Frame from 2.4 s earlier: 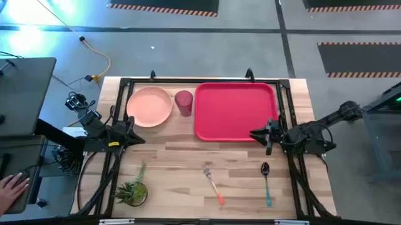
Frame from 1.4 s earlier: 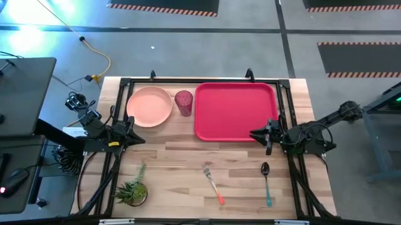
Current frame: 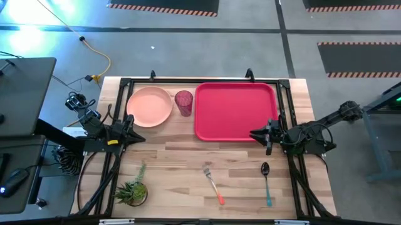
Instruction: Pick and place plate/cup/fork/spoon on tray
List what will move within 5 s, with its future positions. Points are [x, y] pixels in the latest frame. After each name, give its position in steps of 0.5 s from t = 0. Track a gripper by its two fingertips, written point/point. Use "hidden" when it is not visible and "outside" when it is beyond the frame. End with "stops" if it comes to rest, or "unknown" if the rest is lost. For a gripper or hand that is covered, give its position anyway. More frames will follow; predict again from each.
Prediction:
robot's left gripper: [146, 141]/[146, 141] [145, 137]/[145, 137] [142, 115]/[142, 115] [141, 114]/[141, 114] [139, 104]/[139, 106] [127, 87]/[129, 89] [121, 76]/[124, 79] [130, 99]/[129, 104] [148, 107]/[148, 111] [170, 94]/[171, 97] [178, 79]/[180, 81]
robot's right gripper: [249, 135]/[250, 132] [249, 135]/[250, 132] [249, 135]/[250, 132] [249, 134]/[250, 131] [250, 131]/[250, 129] [253, 122]/[253, 121] [256, 118]/[256, 117] stops

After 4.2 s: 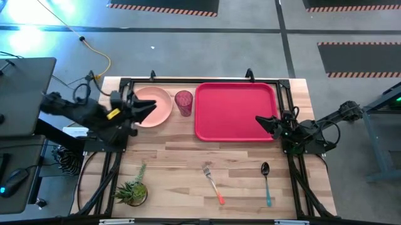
translucent pink cup: [184, 103] [184, 103] [184, 103] [184, 103] [184, 103] [184, 103] [184, 103] [183, 103] [183, 103] [192, 86] [203, 66]
robot's left gripper: [157, 102]/[157, 105] [174, 87]/[176, 89] [178, 77]/[181, 79] [183, 80]/[185, 83] [183, 81]/[185, 85] [179, 86]/[181, 91] [179, 89]/[181, 95] [179, 91]/[181, 96] [181, 93]/[181, 94] [189, 79]/[189, 79] [200, 55]/[200, 55]

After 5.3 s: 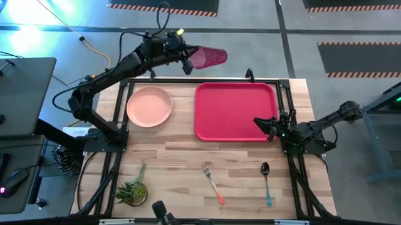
translucent pink cup: [207, 57] [209, 66] [209, 78] [206, 85] [206, 91] stops
robot's left gripper: [198, 47]/[198, 47] [204, 59]/[204, 59] [203, 72]/[204, 72] [203, 79]/[203, 79] [202, 82]/[203, 82] [203, 83]/[203, 83] [203, 82]/[204, 84] [205, 75]/[207, 78] [200, 68]/[202, 70] [186, 79]/[188, 81] [188, 85]/[189, 88]

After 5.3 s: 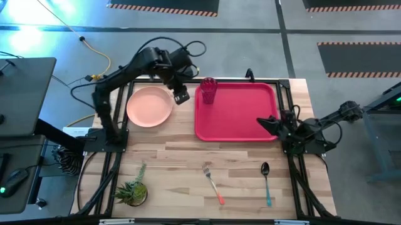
robot's left gripper: [184, 91]/[185, 94] [175, 94]/[176, 97] stops
robot's right gripper: [258, 121]/[257, 119] [260, 118]/[259, 116] [249, 142]/[251, 141] [251, 161]/[254, 161] [261, 176]/[264, 175] [266, 187]/[271, 186] [263, 184]/[270, 183] [262, 182]/[268, 181] [263, 182]/[268, 181] [264, 182]/[264, 182] [260, 182]/[260, 181]

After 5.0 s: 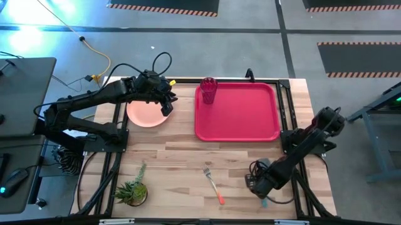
spoon with teal handle: [262, 183] [259, 163] [255, 142] [255, 128] [260, 122] [265, 117] [268, 113] stops
robot's right gripper: [260, 182]/[260, 181] [246, 165]/[246, 165] [247, 141]/[247, 141] [255, 120]/[255, 120] [261, 112]/[261, 112] [268, 110]/[268, 110] [266, 108]/[266, 108] [264, 110]/[264, 110] stops

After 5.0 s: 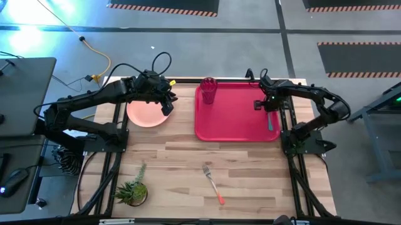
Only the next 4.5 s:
robot's left gripper: [176, 95]/[177, 98] [176, 95]/[177, 98] [176, 95]/[177, 98] [171, 97]/[174, 100] [165, 105]/[168, 108] [165, 111]/[169, 114] [164, 114]/[168, 118] [165, 116]/[168, 119] [166, 118]/[168, 120] [166, 120]/[166, 120]
robot's right gripper: [266, 112]/[266, 112] [266, 112]/[268, 111] [266, 107]/[268, 107] [259, 106]/[261, 106] [254, 101]/[256, 101] stops

